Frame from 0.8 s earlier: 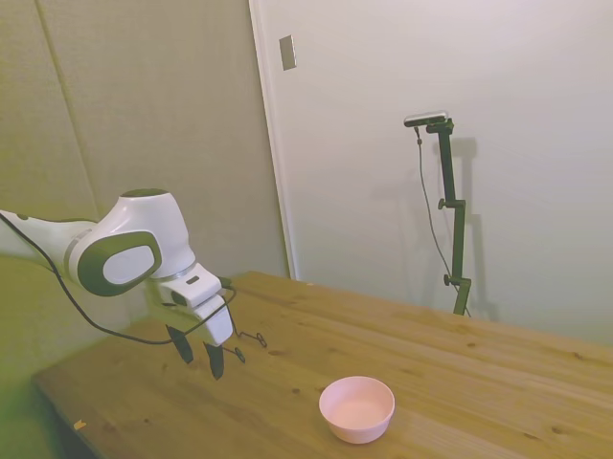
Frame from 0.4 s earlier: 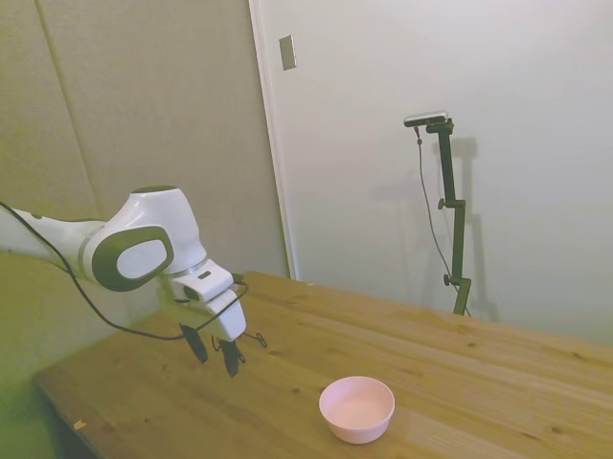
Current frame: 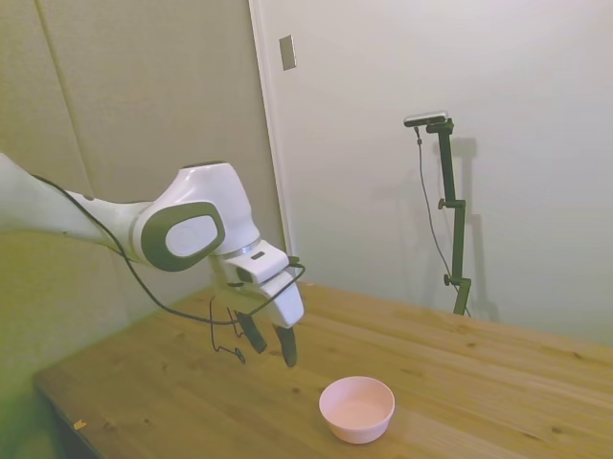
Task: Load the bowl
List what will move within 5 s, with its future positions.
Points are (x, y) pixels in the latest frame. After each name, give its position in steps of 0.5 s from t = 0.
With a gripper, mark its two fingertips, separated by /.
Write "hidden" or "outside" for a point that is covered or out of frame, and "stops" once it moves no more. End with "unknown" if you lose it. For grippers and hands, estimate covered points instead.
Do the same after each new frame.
pink bowl: (356, 409) (356, 409) (356, 409) (355, 408) (349, 400) (319, 365) (290, 329) (271, 314) (258, 314) (246, 314) (238, 312)
robot gripper: (261, 353)/(291, 367) (303, 367)/(334, 383) (313, 387)/(343, 406) (320, 392)/(339, 405) (320, 388)/(330, 396) (293, 353)/(300, 359) (266, 319)/(271, 323) (249, 303)/(252, 306) (237, 300)/(241, 303) (226, 298)/(230, 300) (218, 294)/(222, 296)

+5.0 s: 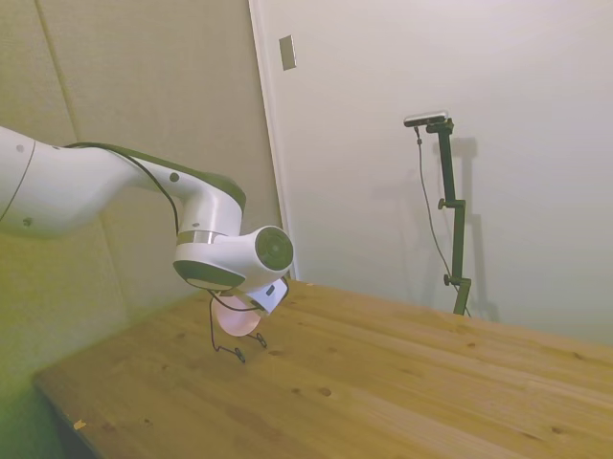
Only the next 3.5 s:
pink bowl: (238, 312) (235, 312) (235, 317) (234, 321) stops
robot gripper: (218, 294)/(222, 296) (217, 295)/(221, 296) (217, 299)/(221, 301) (217, 304)/(221, 306) (215, 306)/(223, 312) (206, 300)/(232, 320) (203, 296)/(233, 319) (200, 293)/(233, 319)

